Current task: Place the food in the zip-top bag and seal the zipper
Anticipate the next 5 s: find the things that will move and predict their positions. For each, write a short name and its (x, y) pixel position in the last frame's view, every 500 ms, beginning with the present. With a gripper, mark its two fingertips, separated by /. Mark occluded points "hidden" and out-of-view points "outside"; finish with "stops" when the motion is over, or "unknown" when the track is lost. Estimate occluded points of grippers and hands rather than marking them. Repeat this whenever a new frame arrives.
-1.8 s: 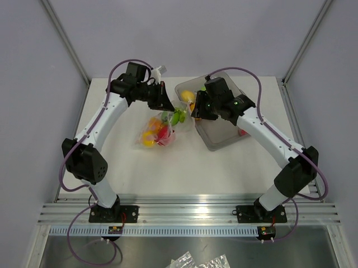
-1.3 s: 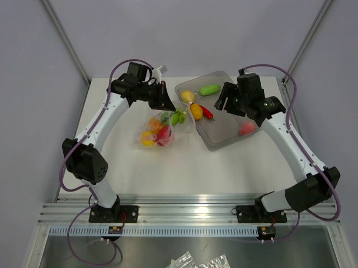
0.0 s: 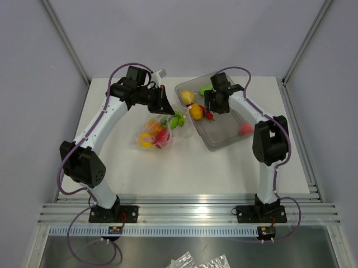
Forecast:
red chili pepper: (205, 112) (206, 112) (211, 108) (214, 106) (194, 114) (185, 111) (185, 116) (177, 120) (168, 124) stops
yellow pear: (187, 97) (187, 97) (196, 100) (204, 103) (204, 103) hidden hidden hidden (203, 98) hidden hidden
robot's right gripper: (207, 113)/(219, 113) (209, 118)/(216, 115) (218, 122)/(221, 121) (223, 123)/(227, 122) (212, 130)/(217, 128) (203, 124)/(207, 122) (201, 124)/(205, 121) (192, 125)/(195, 122) (183, 128)/(189, 125) (178, 114)/(187, 110) (188, 111)/(200, 110)

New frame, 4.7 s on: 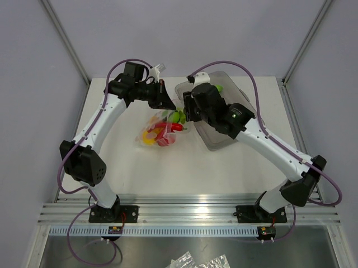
clear zip-top bag: (164, 125) (164, 125) (164, 132) (164, 135) (164, 135) (164, 135) (164, 135) (164, 133) (164, 130) (164, 129) (165, 133)
red chili pepper: (167, 126) (167, 126) (172, 132) (173, 135) (174, 136) (174, 137) (174, 137) (172, 135) (169, 132) (170, 133) (171, 138)
red bell pepper: (165, 137) (165, 137) (168, 142) (169, 145) (169, 145) (169, 145) (169, 145) (166, 141) (160, 135) (157, 133) (157, 138)
yellow bell pepper: (149, 137) (149, 137) (151, 141) (152, 143) hidden hidden (152, 143) (151, 137) (149, 125) (148, 121) (146, 128)
small green watermelon: (171, 117) (171, 117) (175, 123) (176, 126) (176, 126) (177, 127) (177, 127) (177, 128) (177, 130) stops
green leafy stalk vegetable: (181, 116) (181, 116) (180, 122) (180, 125) (180, 125) (180, 125) (180, 125) (180, 128) (179, 133) (181, 135) (184, 139)
robot's left gripper: (176, 108)/(176, 108) (176, 108)/(176, 108) (163, 113)/(173, 111) (151, 145)/(160, 139) (167, 148)/(171, 138) (173, 151)/(177, 140) (174, 158)/(179, 143) (179, 151)/(179, 148) (161, 133)/(161, 133) (157, 128)/(157, 128) (153, 141)/(153, 141)
robot's right gripper: (185, 111)/(193, 108) (188, 116)/(191, 116) (189, 123)/(189, 123) (189, 124)/(189, 124) (189, 126)/(189, 126) (189, 126)/(189, 126) (189, 126)/(189, 126) (189, 126)/(189, 126) (185, 139)/(185, 139) (180, 140)/(189, 141) (197, 136)/(207, 140)

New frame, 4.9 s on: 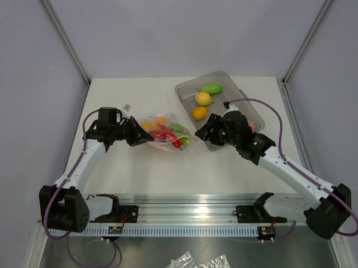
clear zip-top bag: (166, 133) (163, 135) (162, 136) (159, 131) (158, 105) (144, 138) (144, 141) stops
red chili pepper: (172, 138) (170, 140) (169, 141) (167, 138) (155, 97) (140, 135) (140, 146) (141, 152) (140, 151) stops
red bell pepper: (158, 137) (156, 139) (155, 140) (154, 134) (147, 106) (134, 141) (134, 146) stops
yellow bell pepper: (147, 127) (146, 128) (145, 129) (142, 126) (143, 109) (130, 128) (130, 130) (130, 132) stops
orange mango: (160, 123) (159, 125) (158, 126) (155, 123) (156, 113) (145, 124) (144, 128) (145, 131) stops
small green watermelon: (177, 131) (176, 135) (175, 137) (173, 132) (166, 104) (155, 137) (153, 143) (155, 147) (155, 148) stops
green leafy stalk vegetable: (184, 138) (182, 141) (181, 142) (178, 138) (174, 111) (161, 133) (160, 137) stops
robot's left gripper: (154, 138)/(154, 138) (150, 142)/(150, 142) (150, 143)/(150, 143) (147, 137)/(147, 137) (136, 89)/(136, 89) (126, 132)/(135, 120) (134, 147)/(144, 139) (134, 152)/(146, 144) (147, 168)/(158, 159) (160, 170)/(165, 158) (163, 160)/(165, 149)
robot's right gripper: (196, 133)/(205, 136) (192, 146)/(200, 152) (191, 145)/(196, 152) (187, 139)/(187, 139) (173, 96)/(174, 96) (164, 145)/(164, 145) (163, 146)/(163, 146) (166, 152)/(171, 154) (169, 154)/(169, 154) (165, 151)/(165, 151) (163, 150)/(163, 150)

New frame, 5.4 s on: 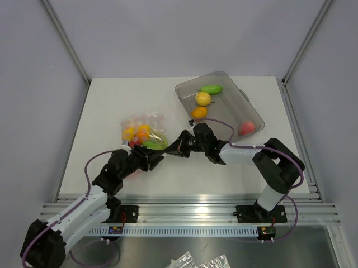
clear zip-top bag: (144, 143) (143, 140) (146, 135) (152, 133) (161, 134) (163, 132) (163, 128) (163, 125) stops
red chili pepper: (138, 151) (138, 150) (144, 147) (153, 144) (163, 144) (165, 142) (161, 139) (157, 136) (155, 137) stops
yellow pear: (203, 98) (203, 98) (203, 98) (203, 98) (203, 98) (204, 99) (206, 101) (208, 103) stops
gray translucent bin: (219, 111) (219, 111) (219, 111) (219, 111) (219, 111) (220, 111) (223, 114) (225, 116) stops
green cucumber: (211, 89) (211, 89) (211, 89) (211, 89) (211, 89) (213, 90) (216, 92) (219, 94) stops
pink peach: (247, 128) (247, 128) (247, 128) (247, 128) (247, 128) hidden hidden hidden hidden (253, 136) (253, 136)
red bell pepper: (134, 146) (134, 145) (138, 142) (146, 141) (155, 141) (156, 139) (154, 135) (152, 131) (150, 131) stops
yellow bell pepper: (129, 133) (130, 133) (131, 131) (137, 129) (146, 129) (148, 126) (150, 120) (152, 115) (151, 116) stops
orange mango: (144, 132) (144, 130) (145, 125) (150, 122) (158, 121) (160, 119) (163, 116) (165, 114) (164, 116) stops
small green watermelon: (152, 147) (153, 142) (155, 136) (161, 132) (171, 131) (174, 130) (173, 130) (171, 130) (168, 132) (165, 134) (165, 134)
green leafy stalk vegetable: (159, 138) (160, 134) (162, 128) (167, 124) (176, 124) (178, 122) (179, 121) (179, 120) (177, 123) (176, 124) (175, 125)
robot's left gripper: (163, 155)/(163, 151) (157, 159)/(160, 146) (153, 172)/(156, 158) (147, 154)/(151, 143) (134, 141)/(139, 131) (139, 137)/(145, 127) (148, 120)/(155, 112) (142, 124)/(153, 116) (166, 158)/(171, 148) (170, 147)/(170, 137) (172, 146)/(173, 139)
robot's right gripper: (164, 151)/(164, 151) (166, 147)/(166, 147) (166, 130)/(166, 130) (180, 124)/(180, 124) (189, 131)/(189, 131) (193, 128)/(193, 128) (196, 130)/(196, 130) (180, 132)/(180, 132) (175, 134)/(175, 134) (173, 137)/(173, 137) (173, 138)/(173, 138)

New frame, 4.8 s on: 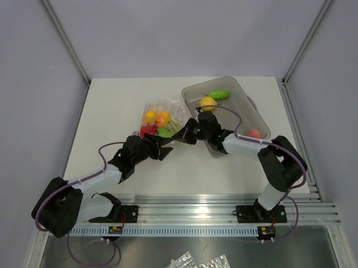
clear zip-top bag: (162, 125) (162, 125) (162, 125) (162, 125) (162, 125) (160, 119) (159, 117) (159, 117) (157, 117) (156, 120) (156, 121)
red chili pepper: (153, 137) (153, 137) (153, 137) (153, 137) (153, 136) (147, 123) (145, 118) (145, 119) (144, 121) (141, 131) (144, 130)
red bell pepper: (148, 131) (148, 131) (148, 131) (148, 131) (149, 131) (146, 119) (145, 115) (145, 115) (144, 116) hidden (145, 128)
yellow bell pepper: (149, 117) (150, 117) (150, 117) (150, 117) (150, 117) (149, 110) (149, 107) (149, 108) (148, 108) hidden hidden
orange mango: (163, 118) (163, 119) (163, 119) (163, 119) (164, 118) (163, 113) (163, 110) (163, 111) (162, 112) (162, 113) (166, 112)
small green watermelon: (164, 134) (166, 135) (166, 135) (166, 135) (166, 134) (162, 124) (160, 119) (159, 120) (158, 121) (159, 123) (164, 123)
robot's left gripper: (172, 147)/(172, 139) (173, 147)/(174, 140) (173, 151)/(174, 140) (173, 148)/(173, 143) (170, 146)/(170, 146) (165, 130)/(165, 130) (161, 125)/(161, 125) (161, 126)/(161, 126) (161, 126)/(161, 126) (156, 125)/(163, 113) (153, 116)/(166, 120)
robot's right gripper: (173, 137)/(173, 137) (174, 140)/(174, 140) (175, 141)/(175, 141) (176, 141)/(176, 141) (174, 142)/(180, 144) (183, 134)/(191, 129) (180, 132)/(185, 124) (170, 132)/(172, 125) (167, 129)/(167, 127) (169, 127)/(169, 127) (176, 118)/(176, 118)

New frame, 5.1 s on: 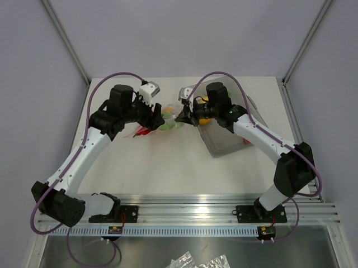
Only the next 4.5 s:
clear zip-top bag: (157, 121) (156, 123) (156, 123) (156, 123) (156, 123) (156, 122) (160, 117) (163, 114) (161, 114) (161, 128)
red chili pepper: (145, 130) (145, 133) (145, 132) (145, 132) (145, 132) (146, 131) (148, 123) (151, 114) (148, 117) (156, 128)
red bell pepper: (145, 128) (145, 129) (144, 129) (144, 128) (144, 128) (145, 127) (147, 122) (151, 119) (150, 120) (149, 133)
orange mango: (167, 112) (167, 114) hidden (167, 114) (167, 114) (168, 114) (168, 111) (163, 119) stops
small green watermelon: (165, 123) (165, 127) (165, 126) (165, 126) (165, 126) (166, 125) (168, 119) (168, 111) (167, 113) (169, 134)
green leafy stalk vegetable: (177, 122) (177, 125) (177, 125) (177, 125) (177, 124) (178, 123) (181, 117) (182, 110) (180, 113) (178, 134)
robot's left gripper: (154, 114)/(165, 121) (165, 114)/(170, 126) (173, 117)/(175, 125) (174, 118)/(175, 124) (174, 121)/(175, 122) (173, 119)/(174, 121) (163, 117)/(163, 118) (140, 119)/(141, 120) (127, 117)/(128, 117) (120, 117)/(132, 124)
robot's right gripper: (176, 119)/(176, 119) (175, 123)/(175, 123) (174, 123)/(174, 123) (174, 123)/(174, 123) (173, 123)/(173, 123) (175, 119)/(175, 119) (179, 107)/(179, 107) (184, 96)/(184, 96) (183, 97)/(183, 97) (180, 97)/(190, 91)

